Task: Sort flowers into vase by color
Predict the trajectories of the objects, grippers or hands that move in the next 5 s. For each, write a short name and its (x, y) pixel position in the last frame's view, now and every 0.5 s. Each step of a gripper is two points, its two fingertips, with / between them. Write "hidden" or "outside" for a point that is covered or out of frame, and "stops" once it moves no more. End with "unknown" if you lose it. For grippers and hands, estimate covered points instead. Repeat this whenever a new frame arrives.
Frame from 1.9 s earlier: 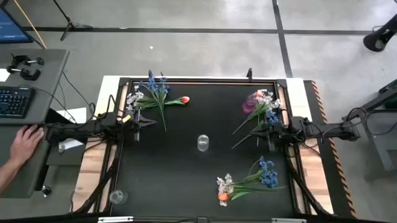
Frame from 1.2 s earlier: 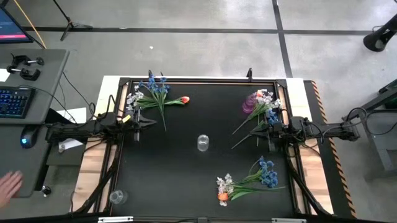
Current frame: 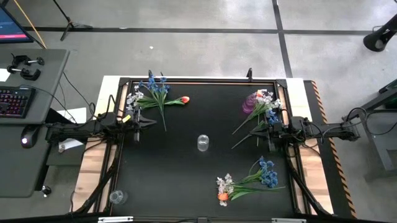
blue flower bunch: (260, 128) (260, 128) (260, 128) (260, 128) (260, 128) (260, 128) (260, 128) (260, 128) (260, 127) (259, 125) (239, 120)
right gripper: (250, 133)/(250, 133) (250, 133)/(250, 133) (256, 124)/(256, 124) (262, 115)/(263, 114) (263, 109)/(264, 108) (252, 123)/(250, 116) (253, 135)/(247, 125) (255, 137)/(249, 129) (254, 135)/(251, 131) (253, 133)/(252, 132) (242, 132)/(241, 129)

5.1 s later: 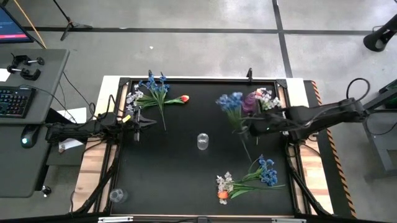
blue flower bunch: (234, 119) (251, 87) (251, 91) (227, 102) (211, 102) (208, 105) (205, 108) (202, 118) (202, 123) stops
right gripper: (239, 131)/(239, 129) (250, 106)/(250, 103) (242, 111)/(242, 108) (222, 119)/(222, 117) (208, 117)/(208, 115) (206, 118)/(206, 116) (203, 122)/(203, 120) (210, 128)/(209, 119) (226, 133)/(224, 124) (247, 144)/(244, 132) (252, 176)/(247, 164)

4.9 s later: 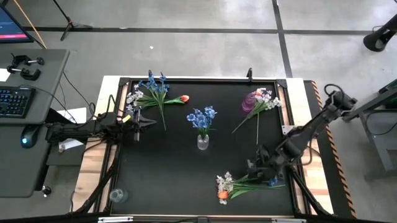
blue flower bunch: (257, 174) (257, 174) (256, 167) (254, 160) (251, 149) (250, 129) (230, 119) (225, 130) (219, 132) (215, 131) (211, 131)
white flower bunch: (238, 185) (238, 184) (239, 178) (239, 177) (243, 179) (249, 173) stops
right gripper: (252, 175)/(247, 162) (251, 180)/(246, 171) (245, 172)/(243, 169) (243, 167)/(242, 166) (246, 160)/(245, 158) (245, 146)/(244, 143) (228, 132)/(228, 129) (222, 133)/(222, 131) (216, 132)/(216, 130) (214, 131)/(214, 129) (211, 130)/(211, 127)

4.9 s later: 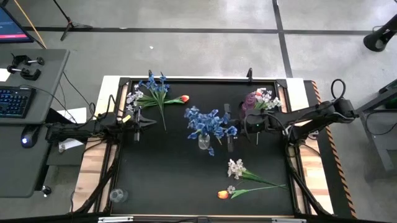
blue flower bunch: (213, 130) (206, 133) (201, 134) (200, 133) stops
left gripper: (157, 122)/(157, 122) (157, 122)/(157, 122) (157, 122)/(157, 122) (157, 122)/(157, 122) (157, 122)/(157, 122) (157, 122)/(157, 122) (157, 122)/(157, 122) (157, 122)/(157, 122) (157, 122)/(157, 122) (157, 118)/(160, 117) (157, 113)/(164, 110)
right gripper: (212, 129)/(212, 127) (208, 132)/(208, 129) (204, 134)/(204, 132) (204, 133)/(204, 130) (204, 132)/(204, 129) (205, 134)/(204, 125) (208, 137)/(206, 122) (227, 134)/(224, 119) (242, 135)/(239, 120) (241, 134)/(237, 120) (236, 133)/(232, 119)

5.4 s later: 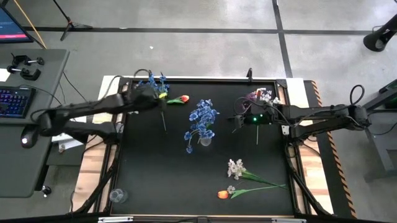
blue flower bunch: (158, 95) (158, 95) (158, 95) (159, 87) (162, 74) (169, 74) (178, 78) (187, 82) (194, 87) (198, 92) (199, 97)
left gripper: (158, 109)/(167, 104) (159, 109)/(165, 106) (160, 109)/(163, 107) (163, 103)/(165, 102) (169, 95)/(170, 93) (177, 96)/(177, 94) (186, 99)/(186, 97) (195, 103)/(195, 101) (198, 108)/(198, 106) (200, 111)/(200, 109) (202, 114)/(202, 112)
right gripper: (232, 131)/(228, 118) (233, 132)/(229, 119) (235, 133)/(230, 121) (235, 133)/(230, 121) (235, 133)/(230, 121) (230, 138)/(226, 125) (224, 143)/(221, 129) (217, 149)/(215, 133) stops

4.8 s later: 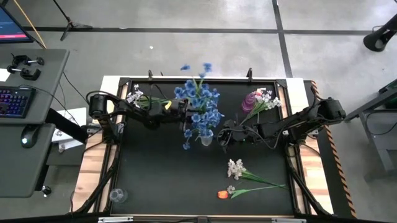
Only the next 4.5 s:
blue flower bunch: (208, 118) (210, 119) (212, 119) (214, 120) stops
blue flower bunch: (198, 96) (201, 99) (203, 102) (207, 103) (211, 104) (213, 105) (214, 106) (213, 103) (211, 103) (209, 103)
left gripper: (201, 113)/(201, 111) (203, 115)/(203, 113) (205, 116)/(205, 115) (207, 117)/(207, 115) (210, 118)/(210, 117) (211, 120)/(211, 119) (213, 123)/(213, 119) (212, 126)/(213, 111) (210, 124)/(211, 110) (209, 123)/(208, 108)
right gripper: (216, 147)/(215, 131) (216, 147)/(215, 131) (216, 146)/(215, 131) (214, 145)/(213, 130) (211, 143)/(210, 130) (209, 141)/(209, 131) stops

